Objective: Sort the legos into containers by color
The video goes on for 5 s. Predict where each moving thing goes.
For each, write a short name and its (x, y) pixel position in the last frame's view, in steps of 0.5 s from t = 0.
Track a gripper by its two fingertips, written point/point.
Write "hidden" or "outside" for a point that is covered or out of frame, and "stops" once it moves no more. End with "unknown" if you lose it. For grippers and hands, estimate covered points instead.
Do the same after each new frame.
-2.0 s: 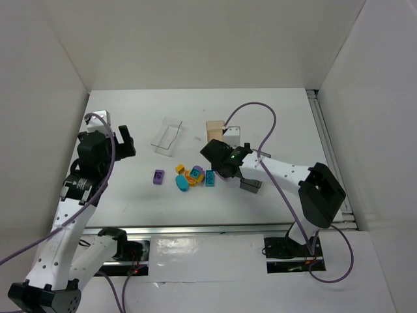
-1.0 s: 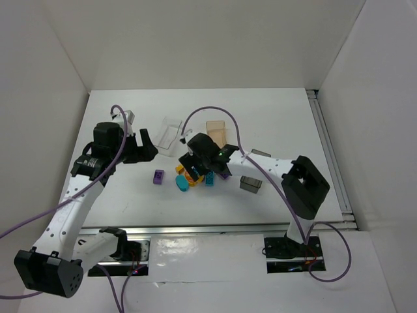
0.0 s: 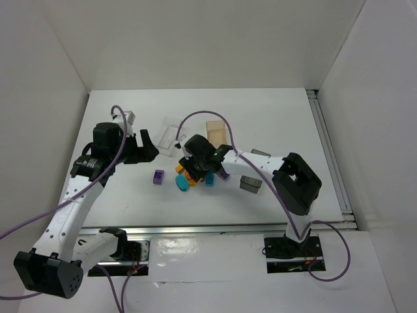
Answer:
small teal square brick: hidden hidden hidden (208, 156) (205, 157) (205, 157) (206, 156) (224, 142) hidden (216, 143) (216, 142)
long yellow brick: (197, 176) (197, 176) (194, 167) (203, 160) (199, 162) (199, 163) (199, 162) (189, 149) (172, 143) (163, 137) (164, 141)
robot's left gripper: (136, 152)/(156, 151) (137, 152)/(157, 151) (150, 154)/(168, 155) (177, 154)/(181, 163) (190, 154)/(191, 164) (200, 156)/(200, 162) (200, 156)/(200, 159) (187, 141)/(190, 143) (164, 137)/(170, 137) (156, 131)/(163, 129) (153, 133)/(172, 128)
robot's right gripper: (192, 177)/(198, 171) (191, 175)/(197, 170) (193, 164)/(199, 160) (207, 156)/(210, 153) (203, 160)/(204, 157) (202, 161)/(203, 157) (204, 158)/(206, 155) (225, 140)/(230, 140) (217, 136)/(224, 136) (218, 134)/(234, 134) (217, 167)/(233, 162)

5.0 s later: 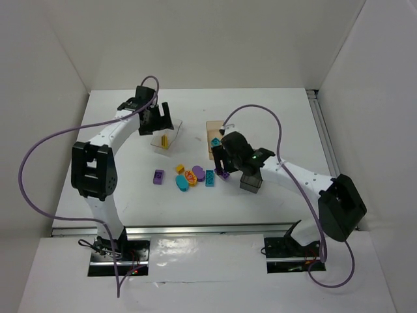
long purple brick: (222, 173) hidden hidden hidden hidden hidden (255, 170) (257, 170) (257, 170) (257, 170) (255, 174)
short purple brick: (158, 177) (158, 177) (158, 177) (158, 177) (158, 177) (158, 177) (158, 177) (173, 168) (237, 158) hidden (254, 163)
robot's left gripper: (153, 133)/(172, 128) (138, 127)/(159, 122) (139, 148)/(159, 144) (140, 148)/(160, 144) (147, 159)/(165, 156) (149, 176)/(169, 172) (150, 181)/(166, 179) (166, 171)/(171, 171) (233, 163)/(237, 164) (246, 166)/(265, 172) (181, 151)/(203, 152)
robot's right gripper: (217, 167)/(233, 162) (218, 183)/(230, 178) (218, 178)/(232, 171) (218, 170)/(225, 167) (241, 152)/(249, 152) (255, 165)/(263, 166) (251, 160)/(267, 162) (257, 152)/(274, 156) (279, 144)/(297, 153) (288, 148)/(306, 158) (238, 164)/(257, 164)

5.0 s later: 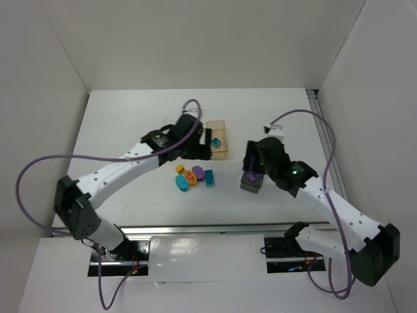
long teal brick: (210, 178) hidden hidden hidden hidden hidden (218, 148) hidden (218, 148) hidden hidden
robot's left gripper: (187, 152)/(209, 154) (146, 160)/(168, 155) (147, 163)/(169, 159) (144, 162)/(166, 157) (147, 168)/(169, 163) (148, 169)/(170, 164) (150, 177)/(170, 171) (142, 176)/(161, 167) (136, 174)/(155, 164) (128, 173)/(146, 162) (126, 170)/(145, 159)
robot's right gripper: (244, 160)/(263, 162) (203, 187)/(221, 180) (206, 184)/(217, 181) (214, 161)/(221, 159) (217, 146)/(225, 145) (204, 152)/(215, 149) (190, 172)/(206, 166) (178, 169)/(193, 163) (179, 171)/(186, 167) (172, 152)/(180, 149) (158, 130)/(169, 126)

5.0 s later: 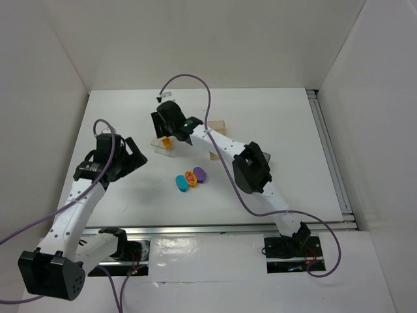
teal oval brick: (182, 183) (182, 183) (182, 183) (182, 183) (182, 180) (184, 179) (184, 179) (184, 178) (188, 172) (193, 158) (195, 158)
yellow oval brick with orange pattern: (190, 179) (190, 179) (190, 179) (190, 179) (192, 183) (192, 183) (192, 183) hidden (195, 179) (200, 167) (201, 167)
rounded purple brick: (199, 175) (199, 175) (199, 175) (199, 175) (201, 185) (199, 188) (199, 188) (199, 188) hidden hidden hidden
robot's left gripper: (126, 170)/(144, 159) (125, 171)/(143, 159) (148, 177)/(166, 172) (150, 178)/(168, 172) (153, 184)/(171, 178) (154, 183)/(172, 177) (152, 180)/(170, 174) (152, 181)/(170, 176) (166, 176)/(183, 172) (187, 167)/(197, 167) (195, 167)/(199, 166)
robot's right gripper: (158, 131)/(171, 127) (186, 148)/(197, 144) (201, 177)/(216, 171) (189, 160)/(200, 157) (204, 173)/(209, 172) (201, 183)/(220, 176) (199, 194)/(213, 178) (196, 195)/(206, 183) (200, 190)/(211, 179) (201, 182)/(212, 171) (200, 182)/(212, 171)

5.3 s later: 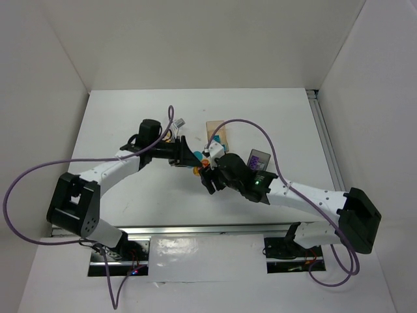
teal oval brick: (196, 158) (181, 149) (176, 149) (174, 147) (172, 146) (171, 148) (174, 151) (199, 134) (214, 133) stops
yellow oval brick with orange pattern: (201, 168) (190, 171) (186, 172) stops
robot's left gripper: (197, 165)/(200, 164) (183, 155)/(187, 153) (178, 155)/(183, 153) (175, 158)/(181, 156) (172, 152)/(178, 150) (171, 157)/(177, 156) (172, 158)/(178, 156) (193, 141)/(200, 140) (207, 132)/(225, 130) (169, 121)/(190, 118) (132, 146)/(152, 139)
robot's right gripper: (203, 181)/(215, 171) (207, 181)/(221, 172) (231, 169)/(247, 167) (254, 160)/(270, 162) (255, 162)/(271, 163) (253, 164)/(269, 165) (244, 159)/(265, 160) (244, 152)/(266, 153) (252, 152)/(275, 154) (212, 173)/(232, 167) (182, 182)/(199, 169)

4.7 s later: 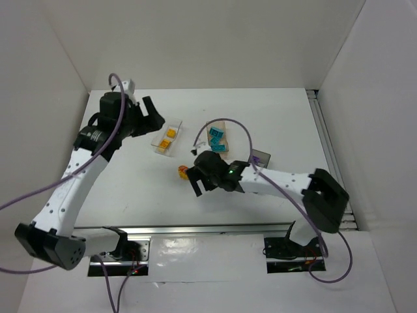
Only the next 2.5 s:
yellow oval brick with orange pattern: (185, 172) (185, 172) hidden hidden (167, 136) (170, 134)
robot's left gripper: (143, 126)/(163, 120) (132, 146)/(152, 139) (130, 146)/(149, 139) (123, 145)/(142, 137) (121, 145)/(140, 136) (120, 148)/(139, 139)
robot's right gripper: (196, 187)/(215, 177) (181, 179)/(196, 167) (182, 173)/(190, 167) (166, 141)/(175, 136) (160, 137)/(178, 128) (222, 128)/(244, 130)

